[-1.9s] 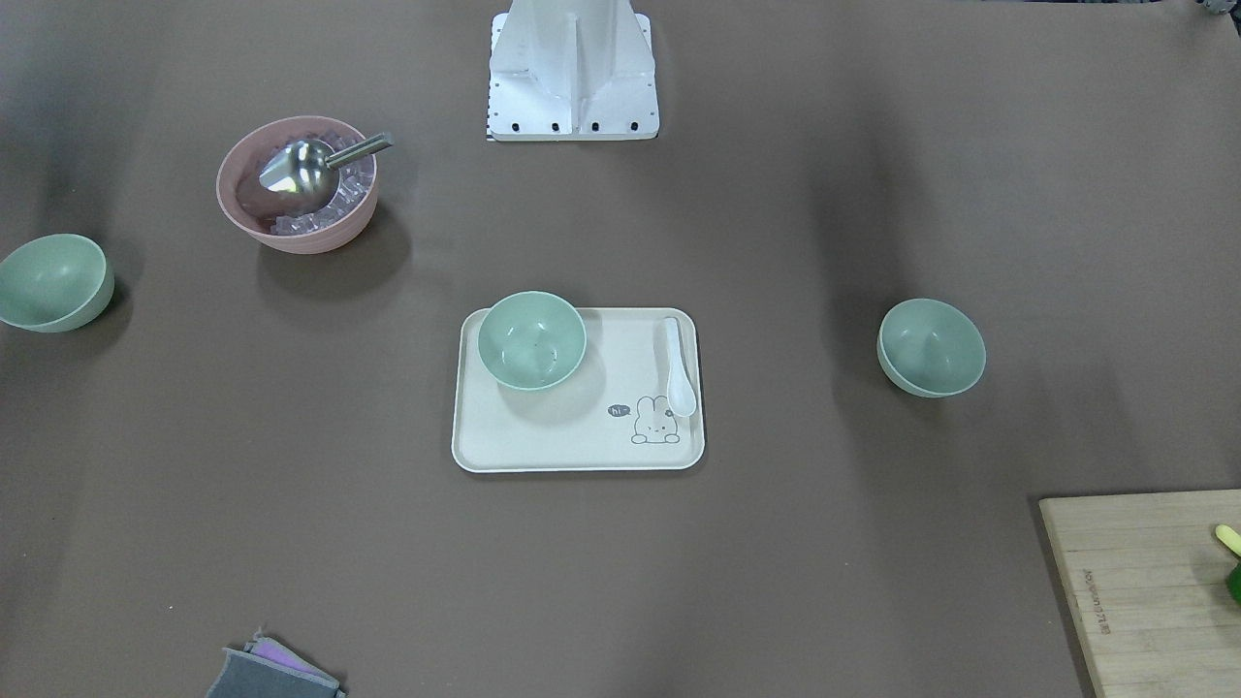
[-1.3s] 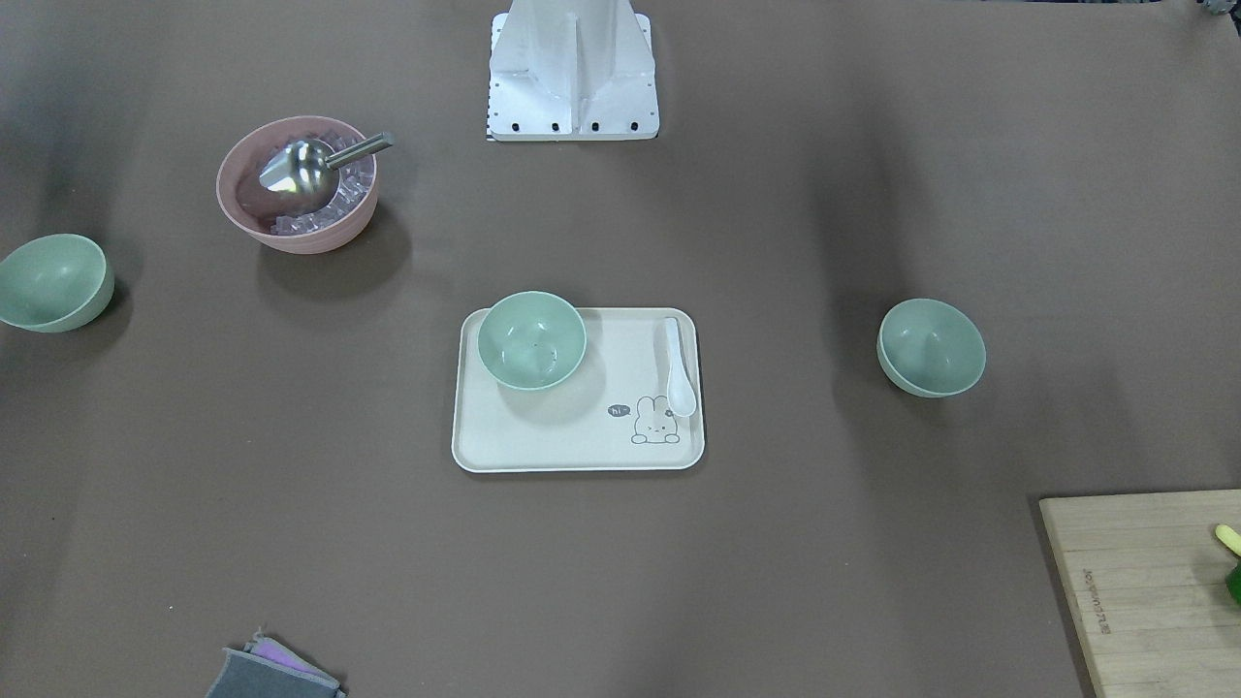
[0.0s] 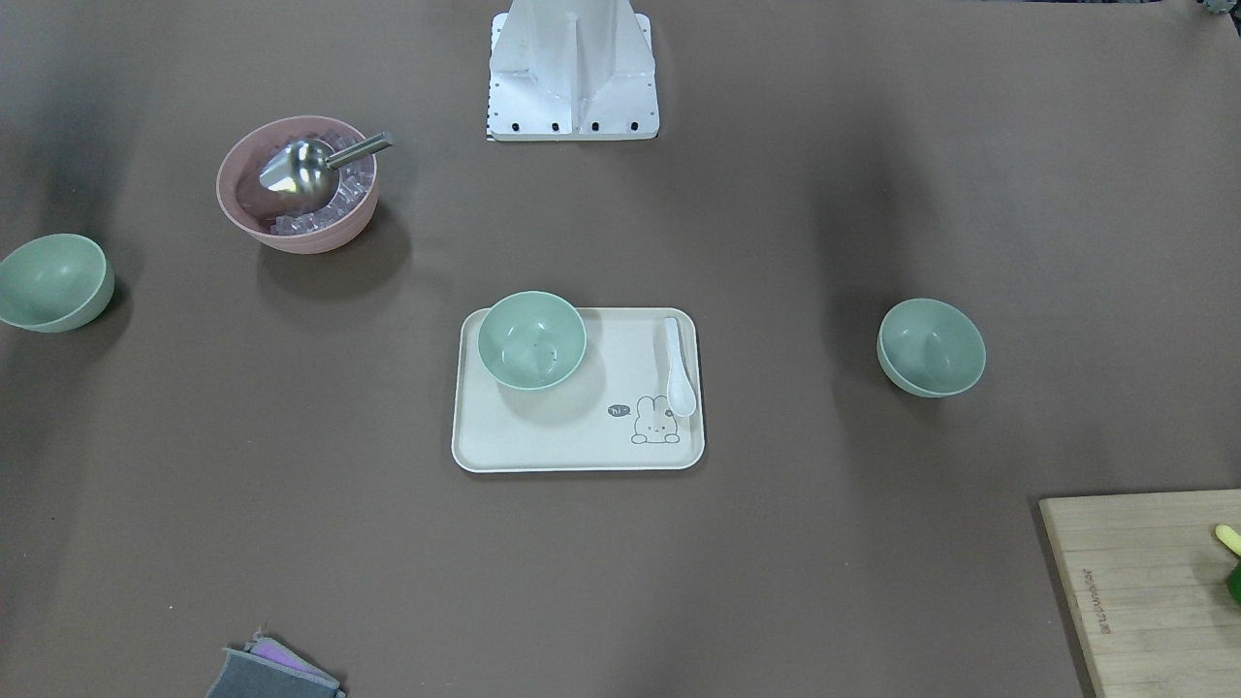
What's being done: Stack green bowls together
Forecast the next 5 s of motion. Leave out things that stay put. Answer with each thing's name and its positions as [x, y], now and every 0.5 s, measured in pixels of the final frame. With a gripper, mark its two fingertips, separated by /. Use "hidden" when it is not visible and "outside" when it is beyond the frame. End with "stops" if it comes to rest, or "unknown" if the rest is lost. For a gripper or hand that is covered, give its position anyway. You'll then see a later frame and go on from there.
green bowl: [931, 349] [931, 349] [931, 349] [931, 349] [928, 348] [924, 347] [920, 345] [914, 346] [909, 346] [903, 347] [864, 352]
robot's left gripper: outside outside [1176, 302]/[1107, 283] [1056, 344]/[988, 335] [1031, 375]/[969, 365] [996, 374]/[960, 366] [975, 369]/[950, 363] [963, 366]/[953, 363] [961, 365]/[954, 363] [954, 362]/[951, 361] [921, 362]/[917, 361]
robot's right gripper: outside outside outside [32, 330]/outside stops

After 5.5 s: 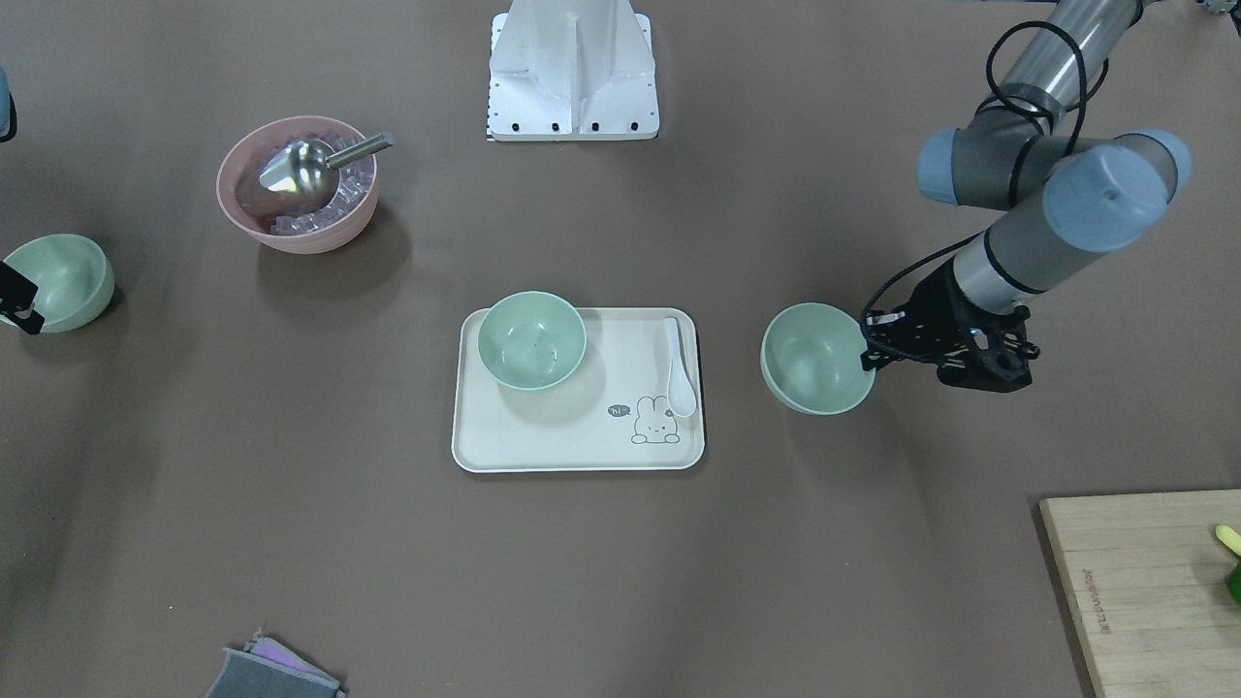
green bowl: [816, 359] [693, 348] [570, 336] [520, 332] stops
robot's left gripper: [817, 361]/[814, 361] [668, 337]/[665, 337] [581, 317]/[578, 318] stops

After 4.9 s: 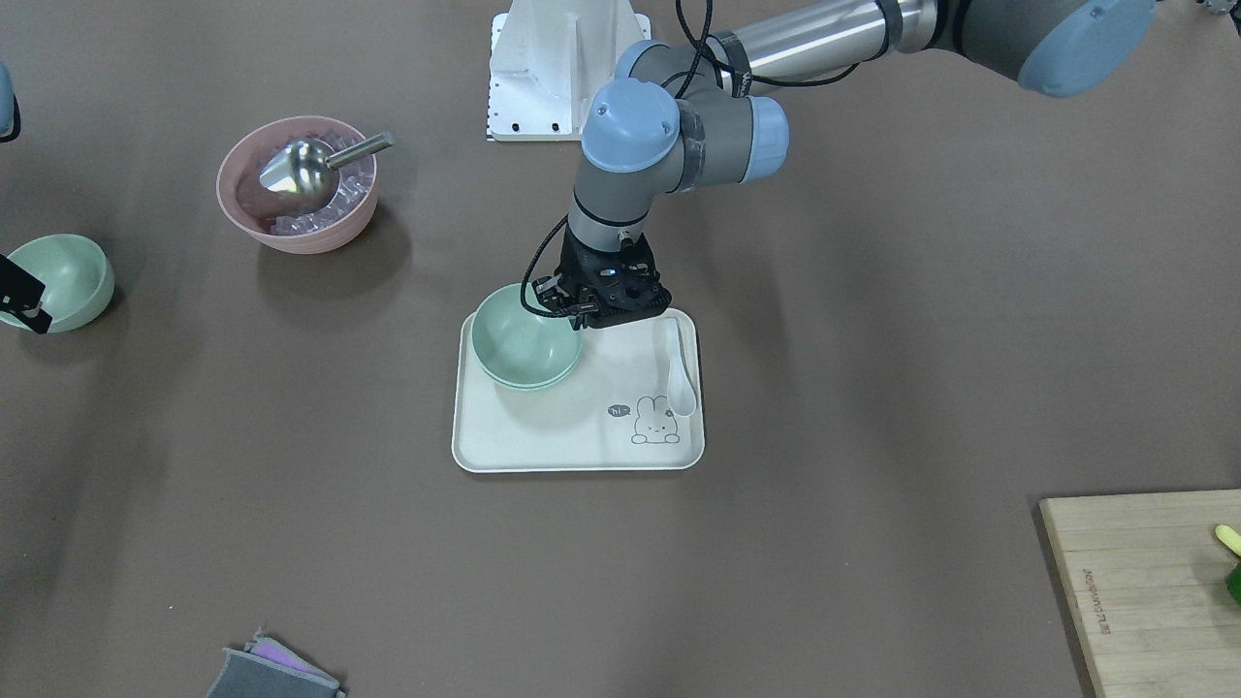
robot's left gripper: [580, 323]/[577, 324] [580, 323]/[577, 324] [580, 325]/[577, 325] [579, 324]/[576, 325] [581, 325]/[575, 326] [596, 321]/[557, 328] [625, 303]/[558, 310] [816, 287]/[747, 285] [1101, 281]/[1027, 266] [1171, 270]/[1095, 254] [1174, 268]/[1098, 253]
robot's right gripper: [47, 329]/outside [47, 329]/outside [47, 330]/outside [47, 331]/outside [47, 331]/outside [47, 332]/outside [43, 332]/outside [29, 307]/outside [10, 266]/outside [5, 270]/outside [20, 284]/outside

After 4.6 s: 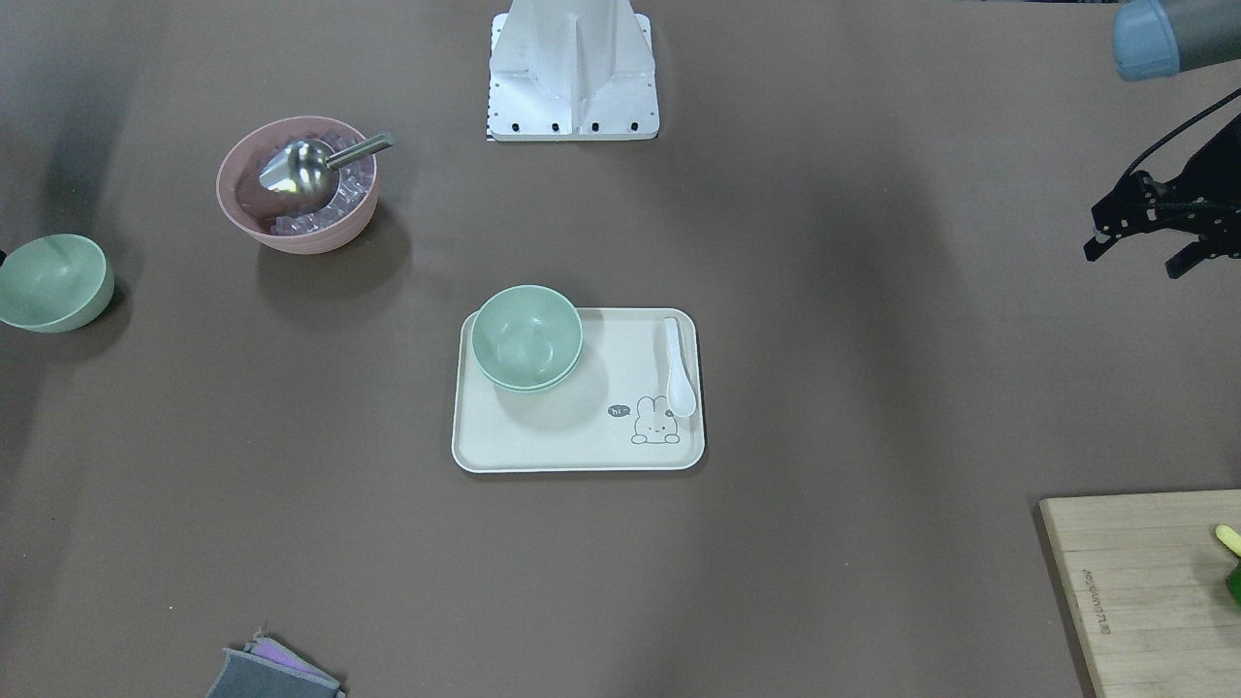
green bowl: [54, 283] [56, 283] [58, 283] [62, 297] [76, 345] [89, 392] [217, 382] [361, 365] [450, 338] [511, 310] [518, 312]
robot's left gripper: [1173, 269]/[1096, 253] [1174, 269]/[1098, 253] [1173, 270]/[1097, 254] [1171, 270]/[1096, 254] [1179, 269]/[1102, 253] outside/[1199, 254] outside outside stops
robot's right gripper: [6, 272]/outside [22, 285]/outside [20, 288]/[0, 289] [14, 292]/[12, 292] outside [20, 394]/[17, 394] [179, 373]/[176, 373] [340, 348]/[338, 347] [429, 314]/[426, 313] [469, 294]/[467, 293] [477, 293]/[475, 292]

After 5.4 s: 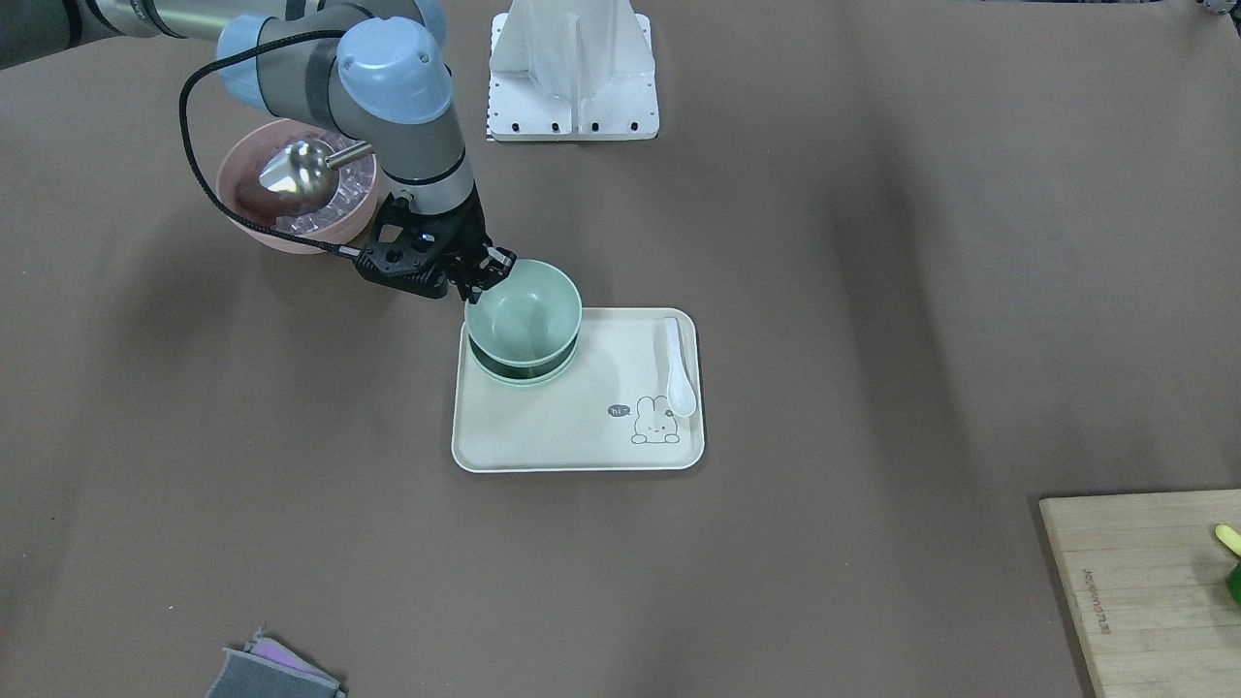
robot's right gripper: [475, 301]/[473, 300] [474, 319]/[472, 318] [478, 326]/[476, 325] [477, 322]/[474, 321] [476, 321]/[473, 320] [475, 321]/[473, 321] [476, 321]/[473, 321] [478, 322]/[472, 321] [498, 326]/[446, 315] [449, 350]/[375, 339] [277, 384]/[194, 384]

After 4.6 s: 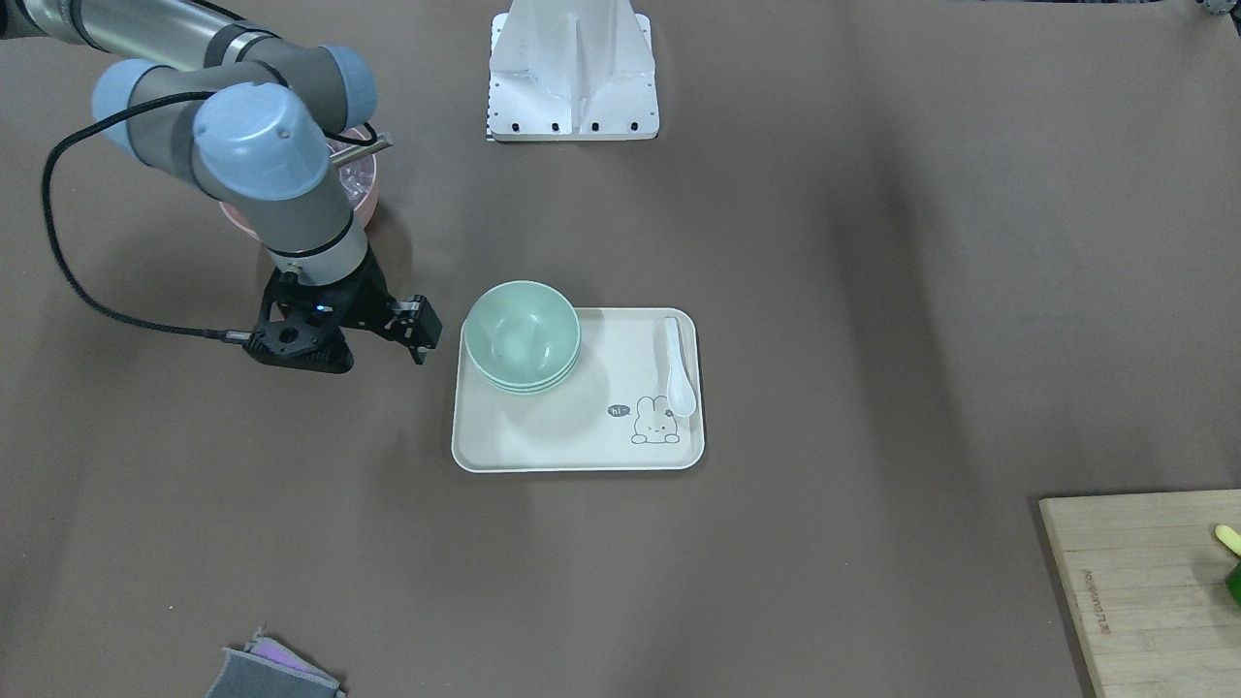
robot's right gripper: [428, 357]/[353, 348] [241, 387]/[156, 388] [16, 360]/outside outside outside outside stops

